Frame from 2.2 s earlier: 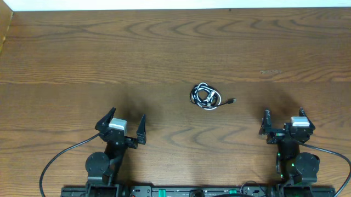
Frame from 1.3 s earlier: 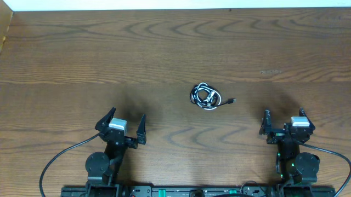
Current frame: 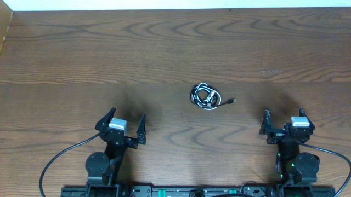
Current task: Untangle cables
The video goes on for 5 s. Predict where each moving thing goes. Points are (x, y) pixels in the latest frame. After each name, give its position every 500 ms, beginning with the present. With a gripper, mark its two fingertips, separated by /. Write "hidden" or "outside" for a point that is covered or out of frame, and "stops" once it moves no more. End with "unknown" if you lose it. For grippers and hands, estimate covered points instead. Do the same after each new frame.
robot's left gripper: (116, 108)/(144, 115) (116, 108)/(144, 115) (116, 108)/(144, 115) (116, 108)/(144, 115) (116, 111)/(143, 116) (116, 118)/(143, 121) (119, 124)/(145, 124) (125, 122)/(150, 119) (140, 98)/(162, 95) (143, 81)/(172, 85) (166, 79)/(190, 84)
robot's right gripper: (266, 109)/(298, 109) (266, 109)/(298, 109) (266, 109)/(298, 109) (266, 109)/(298, 109) (269, 107)/(300, 110) (267, 113)/(296, 116) (264, 113)/(294, 116) (257, 110)/(285, 111) (248, 110)/(274, 110) stops

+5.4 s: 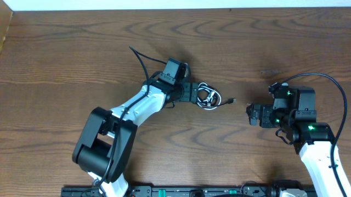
black cable: (207, 97) (208, 102) (210, 109) (216, 121) (222, 131) (219, 131) (214, 130) (214, 131) (217, 133) (215, 133) (211, 133)
white cable: (207, 97) (207, 101) (209, 106) (216, 118) (221, 127) (219, 127) (215, 126) (216, 128) (219, 133) (216, 134) (208, 133)
robot's left gripper: (175, 89)/(197, 92) (190, 94)/(203, 97) (197, 103)/(198, 103) (206, 112)/(207, 112) (214, 118)/(215, 119) (218, 117)/(219, 118) (207, 117)/(208, 117) (210, 118)/(210, 119) (221, 122)/(222, 123) (223, 123)/(223, 124) (207, 122)/(208, 123)
robot's right gripper: (248, 109)/(274, 110) (248, 110)/(274, 111) (246, 110)/(272, 111) (228, 116)/(247, 110) (223, 118)/(235, 111) (229, 116)/(229, 116) (247, 120)/(247, 120) (230, 121)/(239, 119) (223, 122)/(229, 119) (227, 120)/(227, 120) (254, 125)/(254, 125)

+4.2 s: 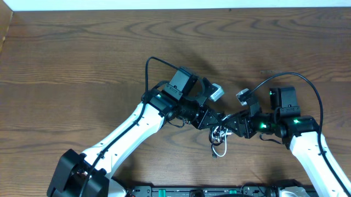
black cable: (218, 133) (213, 133) (209, 133) (208, 135) (215, 141) (211, 139) (210, 136) (206, 135) (204, 134) (206, 137) (202, 140)
white cable: (220, 135) (213, 134) (206, 133) (203, 134) (209, 140) (204, 137) (204, 134) (201, 132) (201, 130) (205, 132) (206, 135)
robot's left gripper: (221, 123)/(222, 123) (221, 124)/(222, 125) (203, 120)/(203, 120) (211, 127)/(211, 127) (217, 129)/(217, 130) (218, 124)/(218, 125) (215, 118)/(215, 119) (217, 119)/(218, 120) (206, 123)/(206, 123) (216, 124)/(217, 125) (218, 122)/(219, 122)
robot's right gripper: (223, 123)/(229, 119) (237, 120)/(237, 120) (266, 129)/(266, 129) (235, 115)/(245, 114) (218, 126)/(224, 120) (220, 127)/(223, 124) (219, 128)/(223, 124) (224, 125)/(224, 125) (255, 126)/(255, 126) (225, 126)/(234, 123) (217, 132)/(222, 125)

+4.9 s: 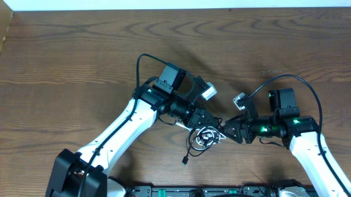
black cable: (202, 141) (203, 136) (208, 127) (213, 117) (210, 115) (209, 116) (208, 117) (203, 119) (208, 117) (218, 115) (225, 113)
white cable: (205, 135) (208, 135) (213, 128) (216, 119) (215, 117) (214, 118) (213, 116) (209, 116) (213, 113) (222, 110) (229, 107)
robot's left gripper: (218, 123)/(218, 123) (219, 120)/(220, 120) (198, 119)/(209, 127) (208, 112)/(217, 118) (203, 109)/(215, 106) (209, 113)/(222, 109) (215, 110)/(221, 109) (210, 116)/(211, 116) (201, 113)/(202, 113) (222, 111)/(222, 111) (230, 110)/(230, 110)
robot's right gripper: (218, 130)/(225, 124) (211, 132)/(211, 132) (223, 124)/(223, 124) (220, 121)/(220, 121) (218, 115)/(218, 115) (217, 115)/(217, 115) (214, 118)/(214, 118) (215, 122)/(216, 121) (228, 125)/(236, 125) (216, 121)/(224, 121) (222, 120)/(222, 120)

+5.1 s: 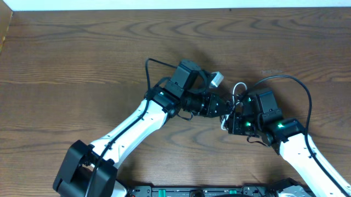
black cable: (226, 113) (222, 114) (218, 116) (209, 118) (216, 118) (204, 138) (203, 127) (203, 127) (204, 127) (208, 127) (209, 125)
white cable: (231, 107) (225, 108) (219, 109) (218, 111) (227, 111) (207, 134) (197, 134) (197, 133) (199, 132) (204, 128) (208, 123)
robot's left gripper: (230, 111)/(230, 111) (217, 119)/(218, 119) (215, 117)/(216, 117) (223, 116)/(224, 116) (231, 118)/(231, 118) (190, 119)/(208, 124) (177, 121)/(196, 126) (179, 122)/(194, 125) (181, 126)/(191, 126) (190, 125)/(191, 125) (203, 120)/(204, 120)
robot's right gripper: (228, 123)/(228, 123) (256, 133)/(256, 133) (231, 119)/(244, 123) (218, 118)/(229, 122) (223, 120)/(235, 123) (234, 123)/(248, 127) (234, 122)/(249, 127) (228, 122)/(244, 125) (222, 118)/(236, 120) (214, 120)/(229, 119) (213, 128)/(227, 128)

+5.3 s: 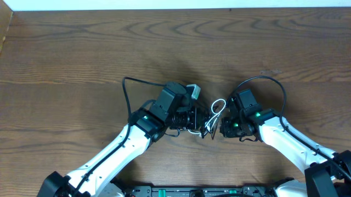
black cable: (208, 124) (202, 126) (198, 125) (207, 121) (205, 126) (202, 128) (202, 126) (199, 126) (192, 120) (197, 119) (208, 122)
white cable: (210, 119) (210, 126) (202, 124) (210, 124) (211, 123) (206, 127) (205, 126) (206, 129) (219, 122) (224, 122) (219, 128)
robot's left gripper: (208, 118)/(209, 118) (195, 125)/(196, 125) (191, 122)/(192, 123) (213, 121)/(213, 122) (199, 127)/(200, 127) (193, 123)/(194, 123) (203, 117)/(203, 117) (188, 120)/(189, 120) (173, 115)/(174, 115) (189, 107)/(190, 107) (202, 113)/(203, 113)
robot's right gripper: (221, 130)/(225, 130) (234, 133)/(235, 134) (208, 130)/(221, 128) (208, 129)/(218, 126) (237, 134)/(250, 135) (205, 127)/(222, 124) (223, 136)/(232, 135) (246, 130)/(246, 130) (288, 126)/(288, 126) (262, 99)/(273, 104) (218, 116)/(234, 108)

